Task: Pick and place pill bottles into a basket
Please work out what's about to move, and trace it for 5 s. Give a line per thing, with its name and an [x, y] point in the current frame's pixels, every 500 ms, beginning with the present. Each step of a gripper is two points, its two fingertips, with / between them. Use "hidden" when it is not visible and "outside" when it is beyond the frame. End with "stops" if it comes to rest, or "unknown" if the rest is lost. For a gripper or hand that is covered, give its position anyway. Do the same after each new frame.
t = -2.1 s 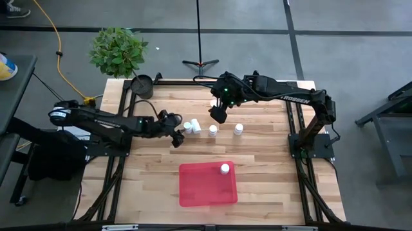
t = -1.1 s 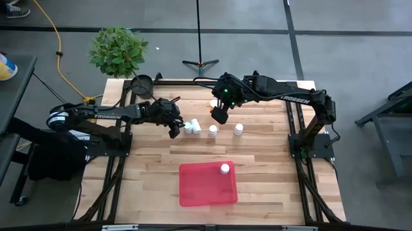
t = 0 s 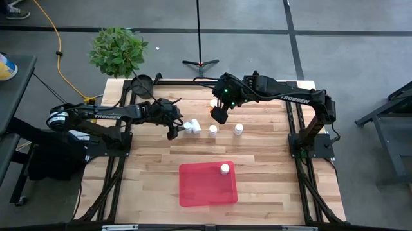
white pill bottle: [188, 128] [188, 128] [188, 128] [188, 128] [188, 128] [190, 124] [189, 124] [189, 128] [190, 133] [191, 141] [195, 156]
white pill bottle: [196, 126] [196, 126] [196, 126] [196, 126] [196, 126] [201, 122] [207, 115] stops
robot's left gripper: [183, 116]/[186, 129] [187, 120]/[188, 132] [189, 120]/[190, 132] [189, 122]/[190, 130] [189, 122]/[190, 130] [191, 118]/[192, 125] [189, 118]/[190, 125] [189, 120]/[189, 127] [191, 122]/[191, 129] [192, 135]/[191, 143] [191, 146]/[190, 155]
robot's right gripper: [211, 112]/[218, 99] [212, 113]/[219, 100] [212, 113]/[219, 100] [212, 113]/[219, 100] [212, 113]/[219, 100] [213, 113]/[220, 101] [223, 107]/[230, 94] [248, 86]/[258, 73] [268, 84]/[279, 72] [287, 80]/[300, 68] [286, 99]/[297, 90]

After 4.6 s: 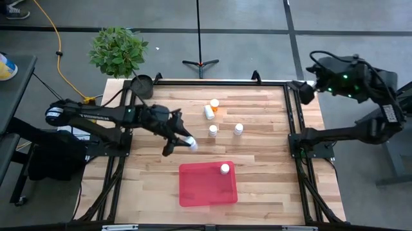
white pill bottle: [191, 143] [196, 159] [201, 170] [208, 175] [214, 179] [219, 182] [221, 182] [224, 182] stops
robot's left gripper: [192, 138]/[191, 146] [192, 149]/[191, 158] [208, 168]/[207, 177] [222, 177]/[221, 186] [220, 177]/[218, 186] [222, 180]/[219, 188] [225, 179]/[222, 188] [227, 178]/[225, 187] [228, 180]/[225, 189] [231, 177]/[227, 189] [236, 161]/[232, 174]
robot's right gripper: [291, 81]/[303, 69] [283, 103]/[293, 95] [278, 108]/[287, 100] [278, 111]/[286, 102] [277, 112]/[285, 102] [277, 112]/[285, 103] [277, 113]/[285, 103] stops

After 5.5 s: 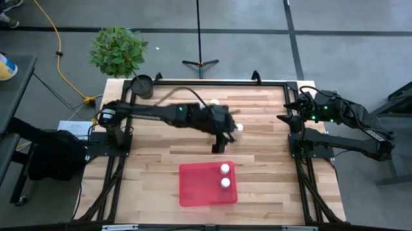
robot's left gripper: [237, 128]/[236, 142] [225, 98]/[226, 112] [216, 93]/[217, 106] [205, 85]/[207, 98] [197, 79]/[198, 91] [182, 80]/[183, 92] [170, 88]/[171, 99] [164, 91]/[166, 103] stops
robot's right gripper: [276, 116]/[282, 106] [275, 112]/[280, 102] [269, 107]/[276, 97] [259, 100]/[266, 90] [242, 90]/[251, 80] [222, 93]/[231, 84] [207, 96]/[216, 88] [205, 96]/[215, 89] [205, 93]/[216, 87] [202, 97]/[212, 91] [199, 108]/[209, 103]

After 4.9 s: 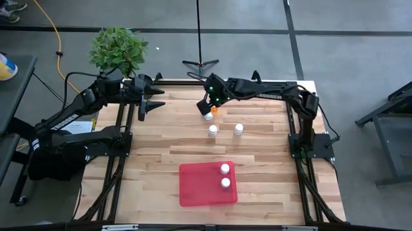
robot's right gripper: [198, 108]/[208, 102] [202, 108]/[213, 103] [201, 112]/[211, 107] [200, 114]/[210, 110] [200, 114]/[210, 110] [197, 110]/[208, 107] [194, 110]/[205, 107] [194, 109]/[205, 106] [196, 110]/[206, 107] [198, 110]/[209, 106] [200, 106]/[210, 103]

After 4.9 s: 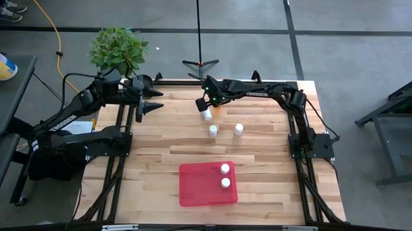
white pill bottle: [206, 114] [206, 114] [206, 115] [205, 116] [204, 116] [203, 117] [201, 117] [200, 118] stops
robot's right gripper: [199, 107]/[210, 104] [196, 109]/[206, 106] [197, 113]/[207, 110] [198, 116]/[207, 112] [198, 116]/[206, 112] [198, 117]/[204, 114] [197, 118]/[203, 115] [192, 116]/[199, 113] [191, 116]/[199, 114] [191, 121]/[198, 119] [193, 123]/[197, 121]

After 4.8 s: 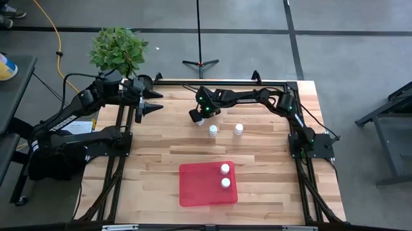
white pill bottle: [198, 119] [197, 121] [187, 112] [179, 108] [175, 117] [170, 123] [168, 123] [166, 122] stops
robot's left gripper: [163, 96]/[163, 107] [163, 97]/[163, 108] [163, 97]/[163, 108] [163, 98]/[163, 109] [161, 112]/[158, 122] [161, 112]/[159, 122] [165, 115]/[161, 124] [165, 116]/[162, 125] [165, 118]/[162, 126] [168, 118]/[165, 125] [167, 119]/[165, 125]
robot's right gripper: [192, 122]/[198, 120] [193, 124]/[196, 122] [183, 116]/[187, 113] [176, 114]/[179, 109] [175, 122]/[178, 117] [168, 127]/[170, 122] stops

